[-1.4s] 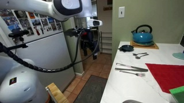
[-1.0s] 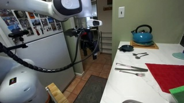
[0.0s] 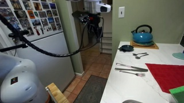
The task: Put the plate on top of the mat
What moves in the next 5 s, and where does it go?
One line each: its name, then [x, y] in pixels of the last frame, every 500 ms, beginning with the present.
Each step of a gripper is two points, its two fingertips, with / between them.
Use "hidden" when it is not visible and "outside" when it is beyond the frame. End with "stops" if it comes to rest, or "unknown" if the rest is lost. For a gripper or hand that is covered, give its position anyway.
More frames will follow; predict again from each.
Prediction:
gripper: [98, 43]/[92, 38] [104, 39]/[101, 33] [112, 40]/[112, 34] [116, 42]/[118, 37] [116, 41]/[118, 37] [119, 42]/[121, 37] [121, 45]/[125, 40] [123, 48]/[127, 43] [125, 49]/[128, 45] [127, 50]/[128, 46] [128, 51]/[128, 47]

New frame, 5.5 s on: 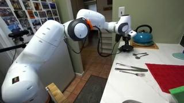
dark teal plate: [127, 47] [126, 47] [126, 46] [128, 45] [131, 43] [139, 48] [153, 52] [158, 54] [163, 58] [173, 64] [179, 64]
gripper: [128, 51]/[127, 48] [127, 50]/[127, 49] [127, 48]/[127, 48] [129, 47]/[129, 46] [130, 46]/[130, 45] [134, 50]/[134, 50] [144, 53]/[145, 53] [148, 55]/[149, 54] [151, 59]/[152, 59] [160, 64]/[161, 63] [168, 65]/[169, 64]

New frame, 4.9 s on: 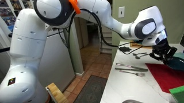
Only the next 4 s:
dark teal plate: [179, 64] [181, 65] [183, 66] [182, 68] [180, 69] [178, 69] stops
gripper: [166, 64]/[167, 64] [171, 66]/[172, 66] [172, 67]/[173, 67] [170, 68]/[171, 68] [167, 69]/[172, 68] [162, 65]/[174, 60] [151, 60]/[159, 53] [142, 58]/[146, 52] [137, 57]/[135, 51]

